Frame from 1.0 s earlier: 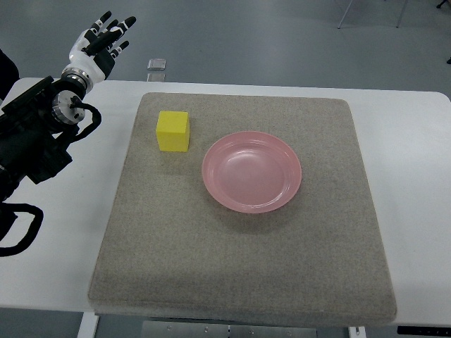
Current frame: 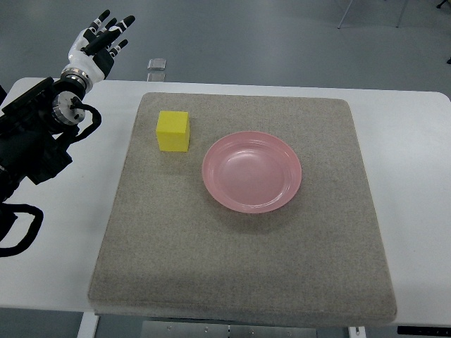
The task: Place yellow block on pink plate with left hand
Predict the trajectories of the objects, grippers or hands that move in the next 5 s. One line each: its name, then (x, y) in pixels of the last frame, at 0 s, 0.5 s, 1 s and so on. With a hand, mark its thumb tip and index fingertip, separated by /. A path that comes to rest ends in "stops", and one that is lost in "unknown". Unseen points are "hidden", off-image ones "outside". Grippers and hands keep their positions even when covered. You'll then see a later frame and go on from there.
yellow block: (173, 131) (173, 131) (173, 131) (173, 131) (173, 131) (173, 131) (173, 131) (173, 130) (173, 129) (175, 122) (195, 116)
black and white robot hand: (134, 18)/(109, 11) (151, 22)/(125, 6) (185, 49)/(166, 13) (184, 89)/(183, 45) (178, 110)/(191, 66) (174, 127)/(198, 86) (171, 137)/(200, 98) (171, 138)/(197, 105) (173, 135)/(193, 112) (177, 125)/(192, 107) (197, 120)/(213, 102)

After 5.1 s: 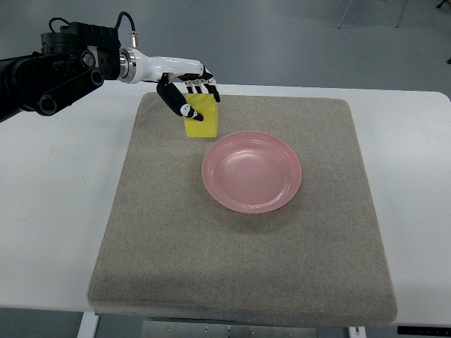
yellow block: (201, 115) (234, 141) (244, 155) (247, 158) stops
black and white robot hand: (202, 119)/(218, 101) (233, 147)/(254, 131) (243, 163)/(265, 148) (235, 155)/(259, 136) (218, 138)/(244, 114) (197, 117)/(221, 87) (168, 89)/(175, 46) (167, 73)/(148, 30) (153, 50)/(122, 34) (138, 36)/(112, 31) (139, 36)/(113, 30)

